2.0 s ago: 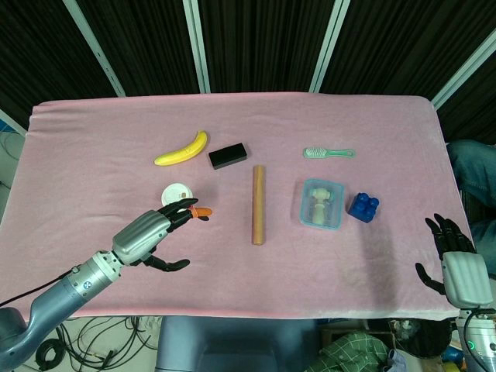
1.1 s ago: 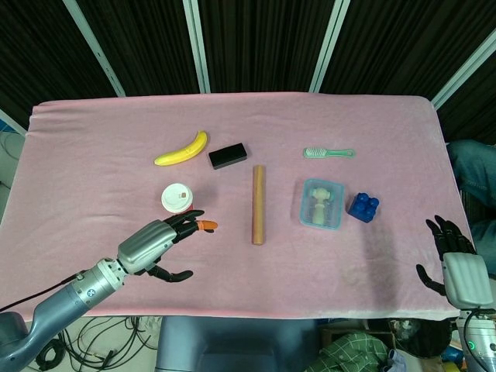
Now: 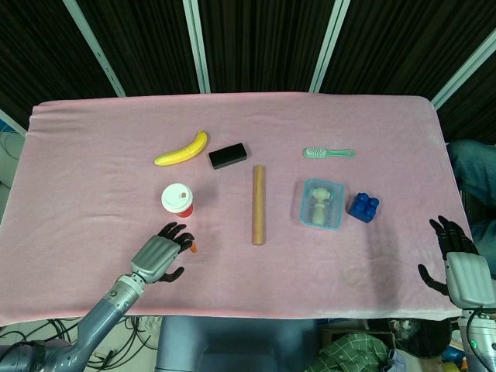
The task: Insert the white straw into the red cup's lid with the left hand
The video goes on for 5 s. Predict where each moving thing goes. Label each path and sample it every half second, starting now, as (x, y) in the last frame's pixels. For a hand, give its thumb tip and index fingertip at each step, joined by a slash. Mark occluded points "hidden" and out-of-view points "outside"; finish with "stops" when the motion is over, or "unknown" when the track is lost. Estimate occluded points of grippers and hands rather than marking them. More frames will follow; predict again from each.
white straw: hidden hidden (164, 261) (164, 261) (164, 261) hidden (169, 253) hidden hidden (233, 208) (222, 184)
left robot hand: (183, 268)/(195, 251) (187, 267)/(197, 253) (191, 266)/(199, 254) (193, 267)/(198, 259) (193, 267)/(197, 260) (193, 266)/(197, 261) (200, 264)/(204, 260) (217, 260)/(221, 255) (237, 249)/(240, 244) (239, 217)/(241, 211) (223, 184)/(224, 176)

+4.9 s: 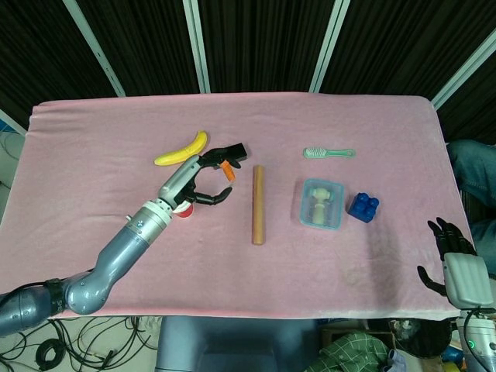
white straw: (230, 187) (189, 171) (180, 175) (179, 177) (178, 177) (179, 177) (180, 178) (180, 180) (175, 184) (175, 190) (182, 193)
left robot hand: (231, 188)/(233, 181) (192, 169)/(191, 160) (181, 172)/(181, 163) (179, 174)/(180, 165) (177, 174)/(178, 166) (179, 174)/(181, 167) (180, 175)/(182, 168) (179, 178)/(181, 171) (175, 181)/(176, 176) (175, 187)/(176, 182) (178, 189)/(186, 179)

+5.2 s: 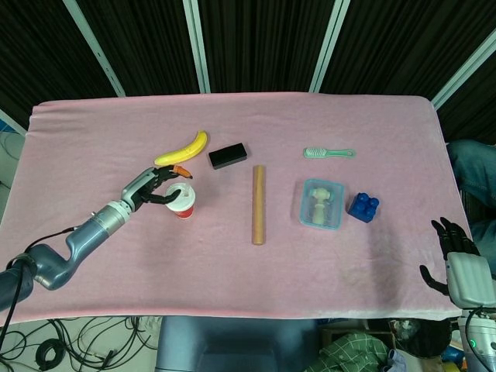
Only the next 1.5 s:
left robot hand: (180, 190)/(191, 177) (177, 194)/(187, 162) (162, 197)/(171, 157) (136, 198)/(144, 157)

